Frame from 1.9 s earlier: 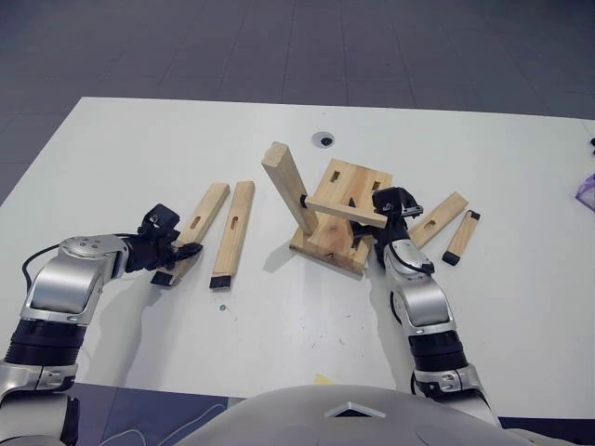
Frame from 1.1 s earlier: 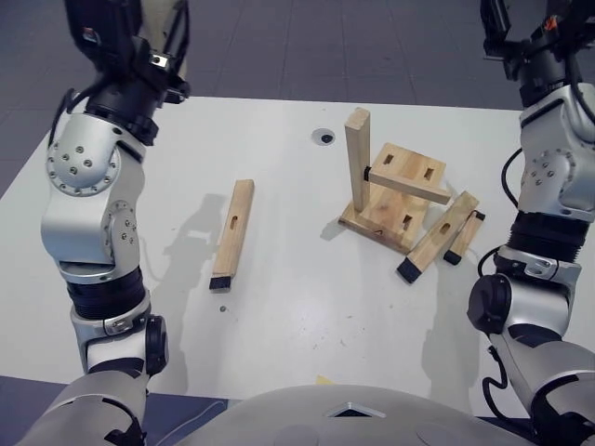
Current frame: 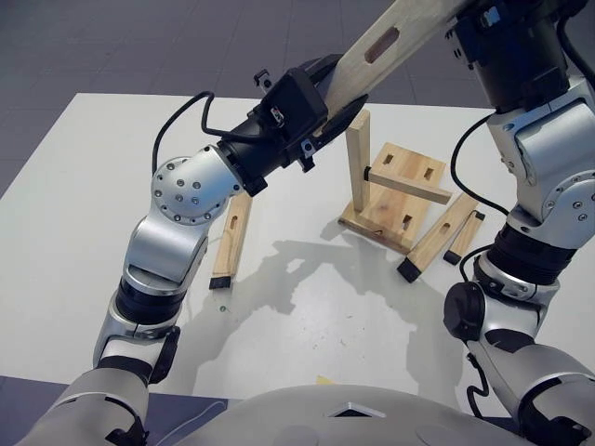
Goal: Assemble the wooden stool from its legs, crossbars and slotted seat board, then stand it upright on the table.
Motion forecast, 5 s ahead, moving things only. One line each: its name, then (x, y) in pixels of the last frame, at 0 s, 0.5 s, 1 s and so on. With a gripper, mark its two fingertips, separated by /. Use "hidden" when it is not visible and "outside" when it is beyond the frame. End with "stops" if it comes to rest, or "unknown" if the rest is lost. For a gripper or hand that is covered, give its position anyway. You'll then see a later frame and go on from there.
slotted wooden seat board: (394, 197) (394, 197) (394, 197) (394, 197) (394, 197) (385, 200) (385, 200) (384, 203) (367, 193) (345, 191) (351, 199)
wooden stool leg: (359, 160) (359, 160) (359, 160) (359, 160) (358, 160) (355, 172) (354, 172) (364, 185) (353, 176) (330, 181) (341, 188)
wooden crossbar: (407, 186) (407, 186) (407, 186) (407, 186) (407, 186) (405, 193) (405, 192) (417, 199) (403, 177) (378, 169) (390, 180)
wooden stool leg: (388, 41) (392, 51) (432, 11) (444, 34) (415, 87) (360, 123) (464, 67) (474, 79) (477, 94) (454, 135) (441, 152)
left gripper: (343, 55)/(368, 95) (343, 64)/(366, 103) (279, 0)/(356, 4) (313, 71)/(347, 105) (334, 113)/(351, 166) (336, 114)/(355, 173) (355, 117)/(367, 177) (372, 154)/(378, 197) (357, 146)/(374, 172) (326, 152)/(351, 172) (342, 159)/(365, 182)
right gripper: (440, 0)/(483, 0) (451, 0)/(494, 0) (511, 0)/(549, 0) (508, 0)/(545, 0) (431, 31)/(457, 29) (342, 57)/(363, 52) (484, 0)/(509, 0) (495, 2)/(519, 0) (490, 25)/(513, 24) (461, 75)/(478, 74) (444, 94)/(459, 90)

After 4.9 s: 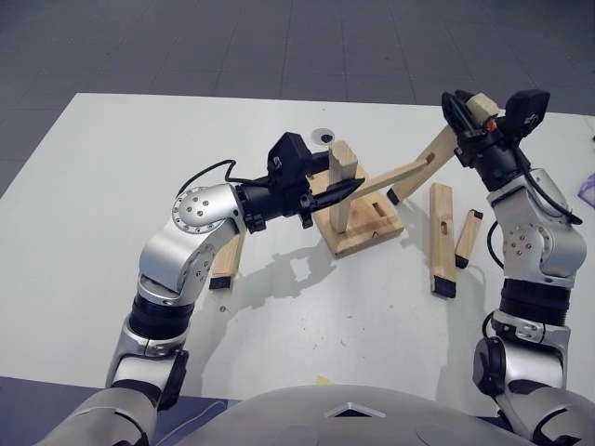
slotted wooden seat board: (351, 199) (351, 199) (351, 199) (351, 199) (341, 201) (341, 202) (340, 202) (339, 203) (343, 203) stops
wooden stool leg: (341, 187) (342, 194) (343, 194) (343, 194) (317, 194) (319, 197) (320, 198) (326, 201) (338, 203) (350, 203) (351, 203)
wooden crossbar: (390, 178) (391, 188) (393, 187) (390, 188) (370, 192) (371, 195) (371, 195) (376, 196) (387, 196) (396, 194) (398, 193)
wooden stool leg: (439, 151) (452, 152) (443, 163) (436, 170) (430, 170) (443, 164) (448, 167) (448, 170) (444, 172) stops
left gripper: (342, 156)/(365, 179) (343, 170)/(365, 195) (336, 154)/(362, 201) (328, 149)/(361, 203) (326, 146)/(359, 201) (348, 156)/(377, 223) (325, 162)/(351, 226) (326, 170)/(346, 216) (338, 176)/(353, 206) (351, 175)/(367, 205) (352, 175)/(369, 206)
right gripper: (443, 93)/(458, 90) (445, 98)/(462, 91) (438, 111)/(454, 105) (431, 117)/(446, 111) (430, 112)/(444, 108) (432, 110)/(450, 103) (440, 114)/(458, 108) (441, 117)/(459, 111) (440, 118)/(457, 114) (435, 122)/(452, 118) (438, 116)/(455, 112)

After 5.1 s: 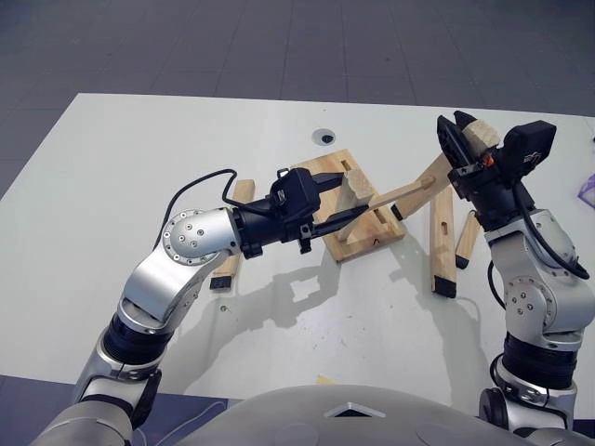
slotted wooden seat board: (347, 204) (346, 203) (344, 203) (333, 208) (319, 220) (315, 221) (310, 221) (306, 222) (304, 226) (305, 225) (314, 217)
wooden stool leg: (351, 203) (353, 203) (353, 203) (340, 212) (337, 225) (327, 225) (314, 225) (304, 227) (302, 231) (302, 231) (307, 219)
wooden crossbar: (398, 193) (398, 191) (398, 191) (385, 194) (379, 196) (369, 200) (358, 204) (348, 208) (347, 211) (345, 212) (350, 204)
wooden stool leg: (443, 172) (441, 169) (441, 168) (434, 164) (419, 164) (410, 168) (399, 172) (390, 175) (389, 176) (388, 178) (393, 175)
left gripper: (352, 176)/(369, 206) (354, 176)/(371, 206) (354, 176)/(371, 207) (343, 192)/(364, 227) (350, 194)/(370, 257) (332, 191)/(356, 250) (315, 187)/(342, 243) (300, 186)/(331, 239) (297, 192)/(330, 244) (297, 196)/(330, 246) (288, 179)/(324, 229)
right gripper: (439, 115)/(456, 111) (439, 112)/(455, 108) (437, 113)/(452, 109) (430, 105)/(444, 100) (414, 104)/(428, 98) (400, 110)/(413, 104) (385, 117)/(398, 109) (374, 123)/(386, 114) (374, 123)/(385, 115) (370, 129)/(384, 119) (379, 128)/(396, 118)

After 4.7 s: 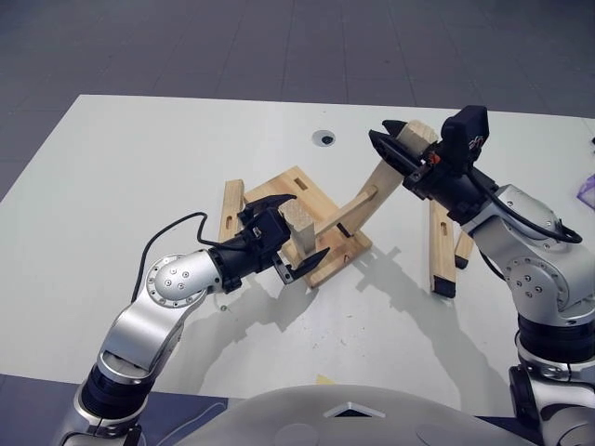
slotted wooden seat board: (306, 225) (319, 212) (332, 198) (344, 188) (347, 188) (350, 188) (350, 187) (351, 186) (349, 186) (354, 193) (360, 203)
wooden stool leg: (302, 231) (310, 210) (318, 189) (326, 172) (336, 173) (345, 174) (336, 171) (328, 168) (320, 162) (315, 157) (313, 154)
wooden crossbar: (345, 212) (354, 199) (363, 186) (372, 175) (379, 173) (387, 172) (379, 173) (374, 176) (366, 176) (356, 179) (346, 184)
wooden stool leg: (388, 178) (397, 173) (407, 168) (416, 163) (424, 158) (432, 153) (430, 157) (427, 164) (422, 166) (406, 179) (389, 195)
left gripper: (297, 197)/(330, 247) (282, 167)/(321, 217) (266, 138)/(311, 187) (253, 114)/(304, 162) (251, 110)/(302, 157) (248, 106)/(301, 152) (254, 109)/(307, 153) (254, 90)/(314, 129) (251, 73)/(316, 111) (275, 75)/(330, 130) (305, 79)/(347, 156)
right gripper: (369, 131)/(383, 121) (386, 126)/(405, 116) (403, 120)/(428, 111) (416, 116)/(445, 107) outside outside outside (467, 9)/(524, 14) (444, 0)/(469, 5) (428, 47)/(456, 48) (420, 106)/(462, 99)

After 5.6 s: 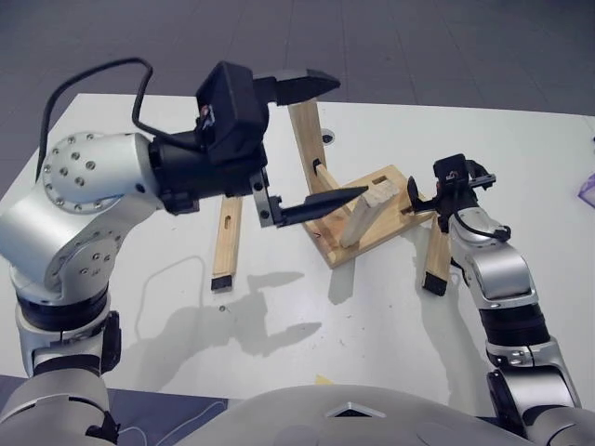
slotted wooden seat board: (367, 214) (362, 213) (356, 213) (351, 204) (346, 196) (344, 195) (333, 192) (327, 191) (320, 190) stops
wooden stool leg: (310, 150) (308, 151) (306, 152) (317, 126) (327, 100) (332, 99) (355, 96) (367, 103) (378, 110) (383, 112) (383, 112)
wooden crossbar: (335, 190) (337, 191) (339, 192) (326, 161) (312, 129) (313, 126) (320, 112) (330, 111) (341, 110) stops
wooden stool leg: (368, 214) (371, 215) (374, 215) (335, 181) (295, 147) (292, 140) (286, 113) (296, 104) (307, 95) (311, 92) (311, 92)
left gripper: (340, 84)/(368, 188) (385, 107)/(407, 203) (430, 130)/(446, 218) (357, 89)/(390, 164) (276, 40)/(326, 100) (272, 22)/(327, 74) (257, 23)/(314, 76) (229, 103)/(290, 139) (202, 184)/(265, 202) (194, 239)/(252, 248) (189, 248)/(230, 257)
right gripper: (411, 177)/(470, 161) (392, 185)/(443, 171) (374, 194)/(417, 182) (357, 190)/(402, 180) (355, 180)/(405, 171) (396, 168)/(448, 152) (387, 187)/(432, 160) (432, 177)/(488, 164) (477, 166)/(545, 167) (488, 167)/(561, 173) (475, 179)/(546, 187)

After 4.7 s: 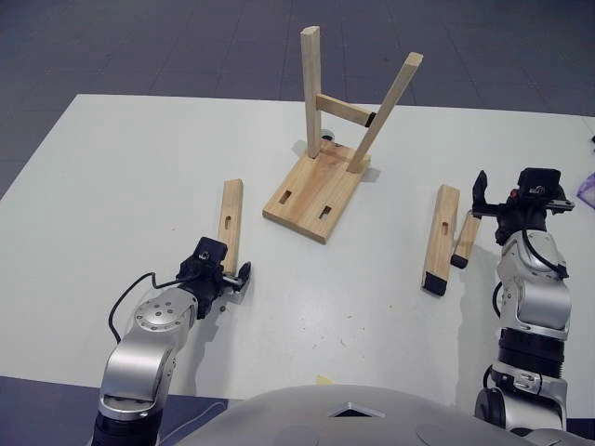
wooden stool leg: (228, 234) (215, 226) (184, 151) (204, 117) (301, 65) (340, 65) (332, 80) (330, 83) (331, 78) (334, 80) (336, 81)
left gripper: (196, 255)/(249, 262) (185, 244)/(217, 253) (160, 160)/(191, 167) (200, 90)/(230, 106) (276, 20)/(307, 26) (317, 16)/(350, 29) (316, 28)/(349, 45) (316, 31)/(349, 50) (314, 27)/(347, 44) (312, 32)/(345, 47) (310, 38)/(343, 50)
right gripper: (482, 170)/(557, 177) (471, 185)/(538, 194) (427, 159)/(463, 170) (378, 125)/(392, 132) (309, 156)/(338, 153) (309, 134)/(329, 138) (353, 111)/(341, 148) (387, 98)/(351, 153) (369, 105)/(339, 160) (366, 100)/(336, 155) (363, 95)/(333, 150)

